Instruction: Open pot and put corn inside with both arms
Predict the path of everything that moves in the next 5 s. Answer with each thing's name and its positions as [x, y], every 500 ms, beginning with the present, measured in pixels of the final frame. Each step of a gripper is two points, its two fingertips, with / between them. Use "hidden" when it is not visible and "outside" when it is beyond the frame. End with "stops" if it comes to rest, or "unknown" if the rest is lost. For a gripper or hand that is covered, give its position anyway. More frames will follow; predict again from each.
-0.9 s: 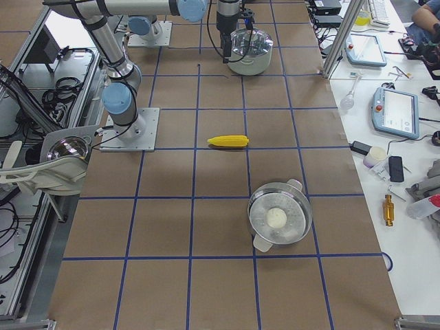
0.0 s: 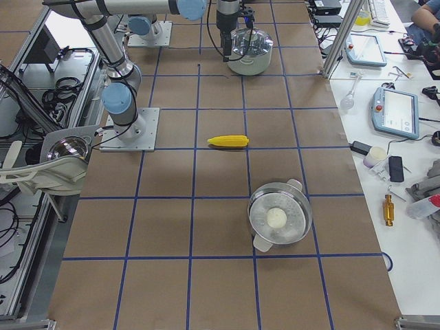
glass pot lid: [250, 41] [250, 41] [250, 41] [250, 41] [250, 41] [250, 41] [250, 41] [250, 41] [250, 41] [250, 36] [251, 26]
left gripper: [225, 61]/[226, 56] [225, 61]/[226, 56] [225, 61]/[226, 56] [227, 73]/[228, 68] [229, 91]/[231, 85] [234, 120]/[236, 114] [230, 138]/[232, 130] [229, 142]/[231, 134] [229, 146]/[231, 138] [232, 145]/[233, 137] [237, 142]/[238, 135]
right gripper: outside outside outside outside outside [254, 30]/[254, 24] [255, 37]/[254, 31] [254, 38]/[254, 33] [253, 39]/[253, 34] [253, 33]/[253, 29] [253, 23]/[253, 19]

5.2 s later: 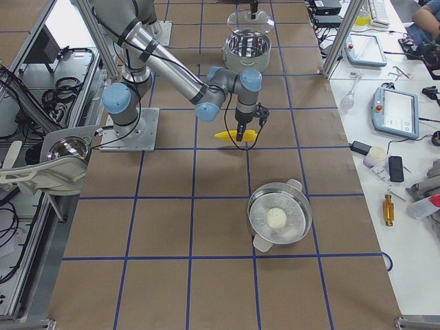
yellow corn cob: [236, 136] [250, 92] [260, 50] [255, 45] [251, 42] [252, 47] [250, 49] stops
glass pot lid: [251, 22] hidden hidden hidden [239, 22] stops
left gripper: [239, 141]/[240, 133] [254, 96]/[253, 89] [265, 53]/[262, 47] [260, 46]/[257, 41] [257, 42]/[254, 37] [257, 43]/[254, 38] [258, 51]/[256, 45] [259, 59]/[257, 53] [252, 61]/[251, 55] [243, 60]/[242, 54] [233, 59]/[233, 54]

